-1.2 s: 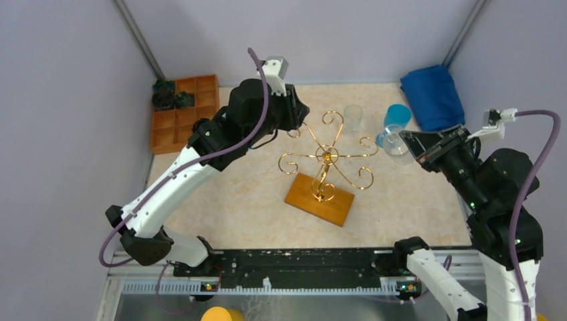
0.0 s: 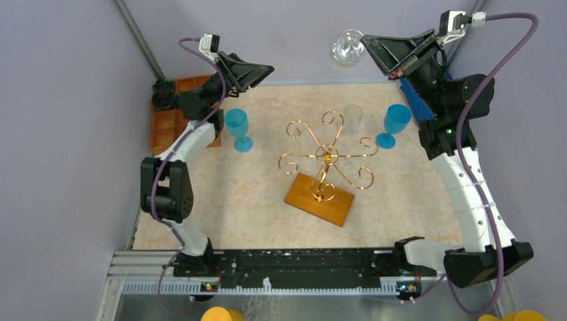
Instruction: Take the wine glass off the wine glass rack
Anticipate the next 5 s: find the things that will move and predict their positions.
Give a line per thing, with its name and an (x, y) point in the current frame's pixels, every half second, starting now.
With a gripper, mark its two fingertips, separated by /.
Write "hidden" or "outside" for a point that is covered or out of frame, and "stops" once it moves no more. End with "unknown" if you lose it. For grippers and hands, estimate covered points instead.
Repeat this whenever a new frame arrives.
clear wine glass: (347, 49) (304, 58) (288, 54) (279, 58) (260, 67) (255, 72) (251, 52) (248, 26) (260, 74) (270, 99) (265, 120)
left gripper: (274, 67)/(271, 71) (273, 60)/(270, 64) (270, 62)/(269, 69) (265, 62)/(263, 71) (255, 68)/(261, 77) (252, 74)/(259, 82) (250, 52)/(258, 59) (249, 22)/(258, 29) (261, 62)/(267, 69) (274, 92)/(281, 95) (268, 118)/(276, 120)
right gripper: (362, 36)/(361, 40) (317, 41)/(316, 45) (303, 36)/(302, 41) (294, 39)/(293, 43) (292, 47)/(290, 50) (286, 50)/(285, 53) (316, 52)/(313, 56) (355, 51)/(351, 55) (382, 62)/(377, 74) (377, 80)/(367, 87) (377, 90)/(366, 97)

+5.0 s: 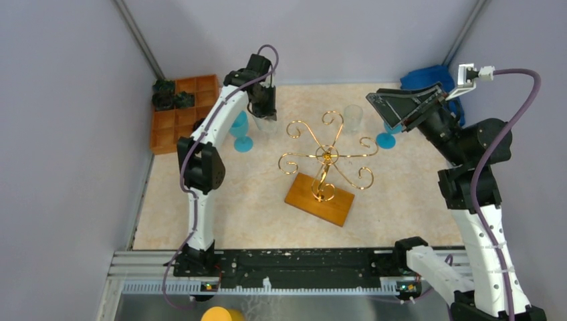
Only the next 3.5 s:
clear wine glass: (265, 120) (271, 132) stops
left gripper: (268, 118)/(276, 120) (272, 128)/(282, 130) (273, 130)/(283, 132) (269, 129)/(284, 131) (268, 116)/(285, 116) (274, 96)/(282, 99) (281, 90)/(275, 98) (278, 96)/(271, 105)
right gripper: (377, 90)/(366, 97) (381, 98)/(368, 105) (382, 101)/(368, 108) (379, 103)/(366, 109) (378, 105)/(364, 110) (377, 106)/(371, 116) (381, 107)/(385, 128) (386, 110)/(385, 129)

